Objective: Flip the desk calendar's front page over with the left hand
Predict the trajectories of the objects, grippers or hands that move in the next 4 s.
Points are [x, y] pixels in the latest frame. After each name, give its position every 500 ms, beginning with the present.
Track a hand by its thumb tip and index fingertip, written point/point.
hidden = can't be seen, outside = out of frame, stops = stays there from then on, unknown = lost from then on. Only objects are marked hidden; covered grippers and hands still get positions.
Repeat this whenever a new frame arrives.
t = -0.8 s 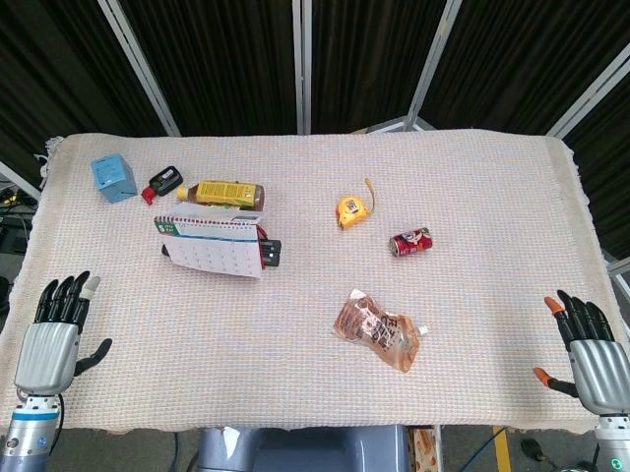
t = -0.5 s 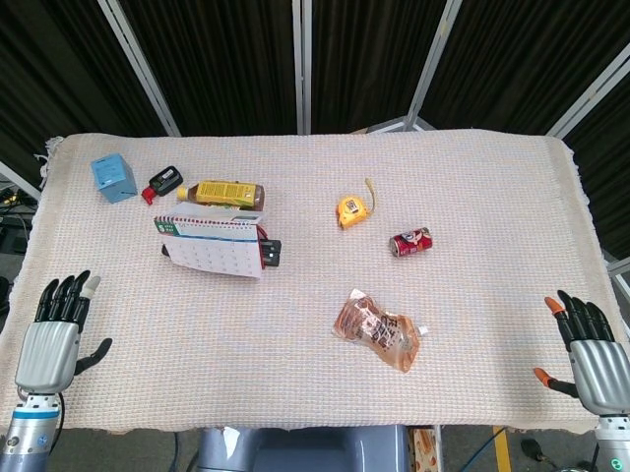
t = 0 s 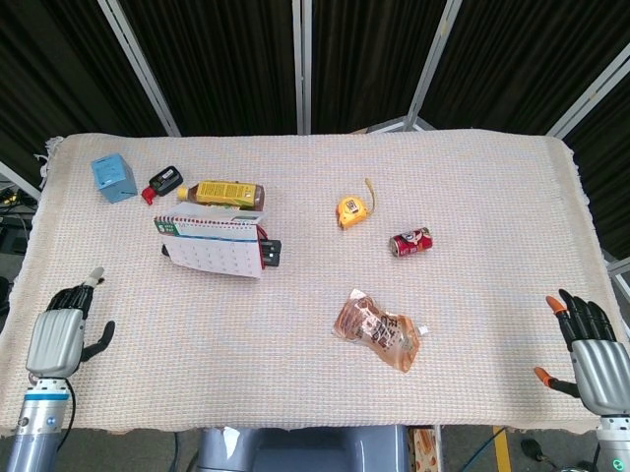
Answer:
white desk calendar: [213, 242] [213, 242] [213, 242] [213, 243] [213, 244] [211, 235] [206, 214] [208, 216] [215, 230]
left robot hand: [111, 323]/[100, 268] [127, 291]/[128, 263] [143, 266]/[154, 259] [161, 267]/[171, 258] [175, 263]/[184, 254] [181, 254]/[186, 236] [176, 249]/[179, 200] [179, 266]/[174, 201] [172, 270]/[172, 205]

